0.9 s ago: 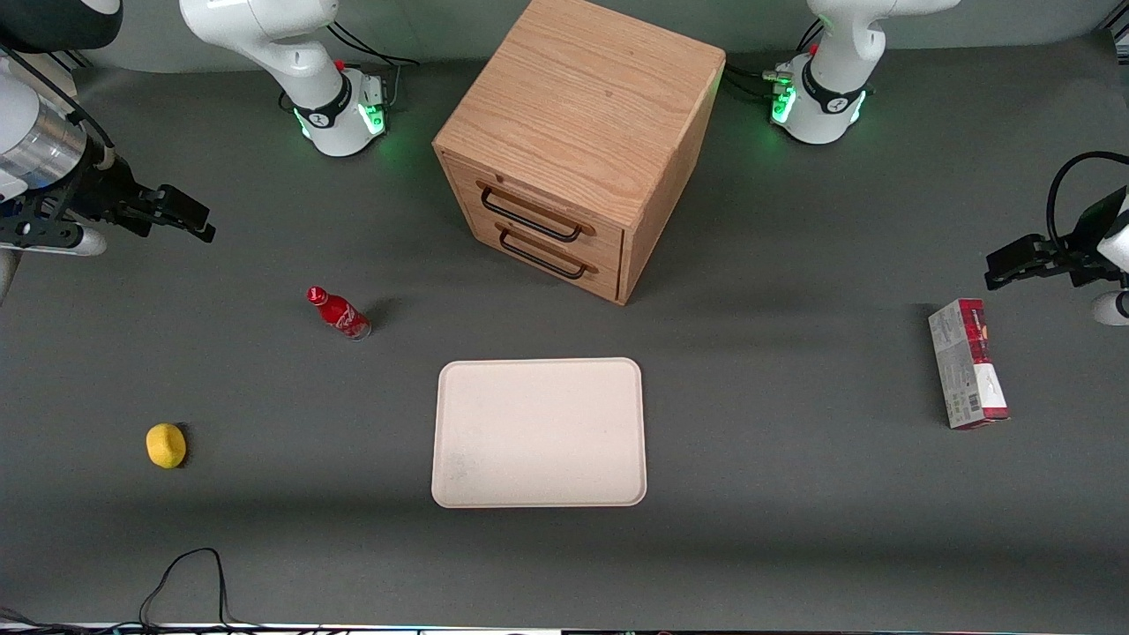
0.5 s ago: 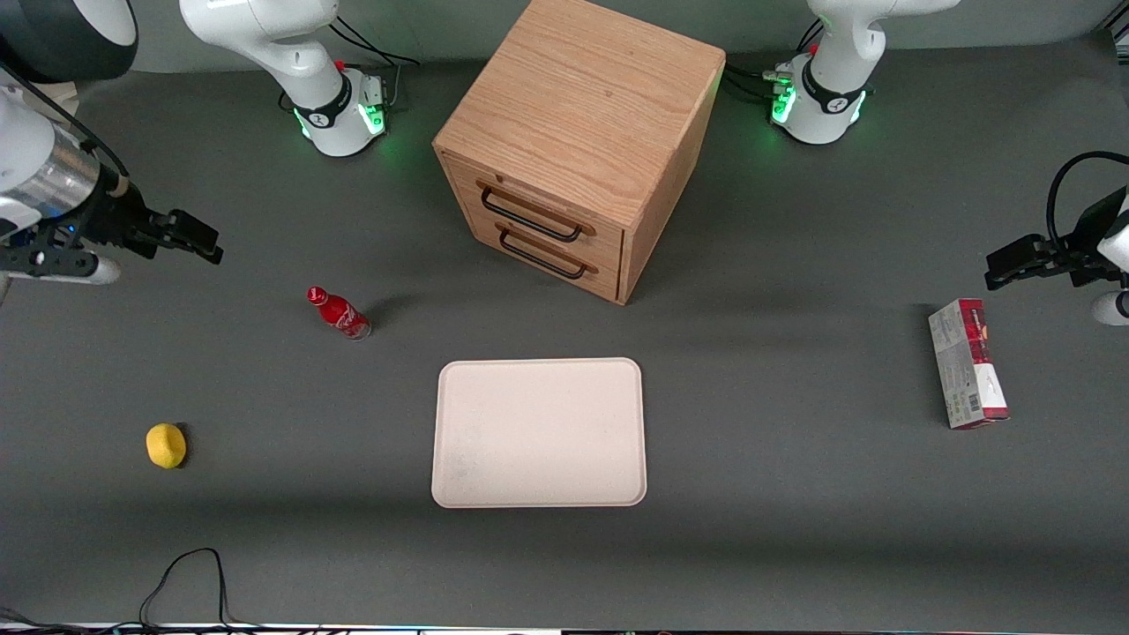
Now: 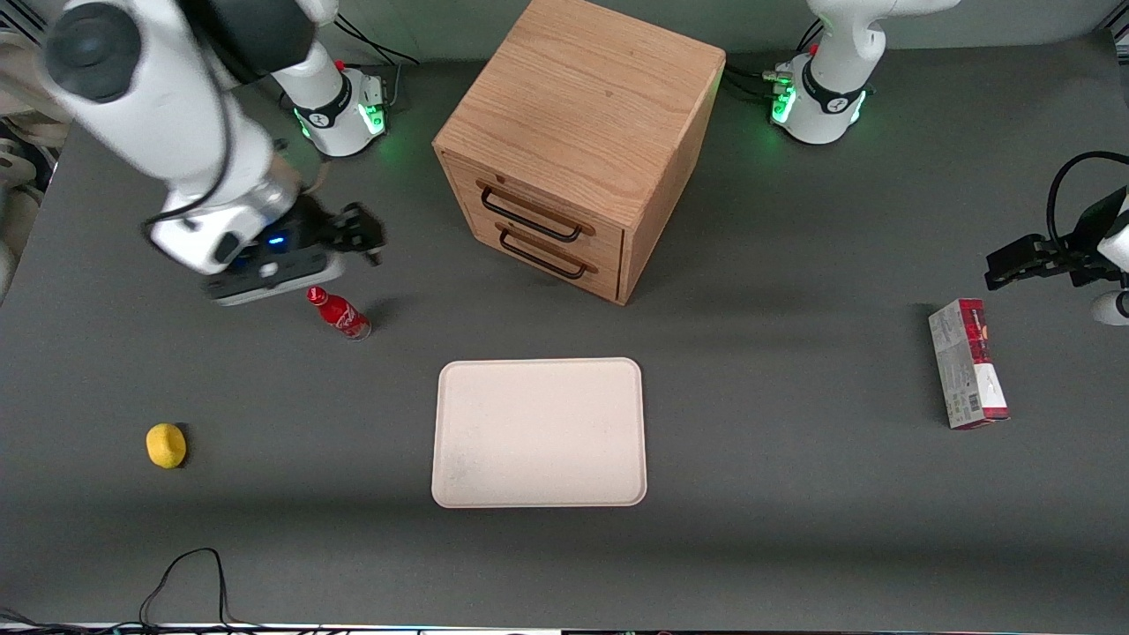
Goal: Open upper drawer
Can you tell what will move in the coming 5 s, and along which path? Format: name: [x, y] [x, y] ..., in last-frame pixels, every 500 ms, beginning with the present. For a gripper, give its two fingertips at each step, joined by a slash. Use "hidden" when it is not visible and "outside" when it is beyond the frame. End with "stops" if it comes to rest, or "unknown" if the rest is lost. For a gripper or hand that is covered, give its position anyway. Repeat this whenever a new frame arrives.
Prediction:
wooden upper drawer with black handle: [577, 138] [577, 138] [577, 138] [577, 138] [577, 138] [569, 151] [535, 210] [508, 256] [499, 272] stops
gripper: [309, 278]/[375, 261] [440, 236]/[490, 193] [484, 247]/[517, 196] [491, 254]/[520, 205] [500, 261]/[528, 213] [500, 272]/[526, 225] [460, 334]/[489, 287] [429, 385]/[463, 340] [403, 400]/[443, 354] [275, 381]/[333, 347] [182, 303]/[245, 297]

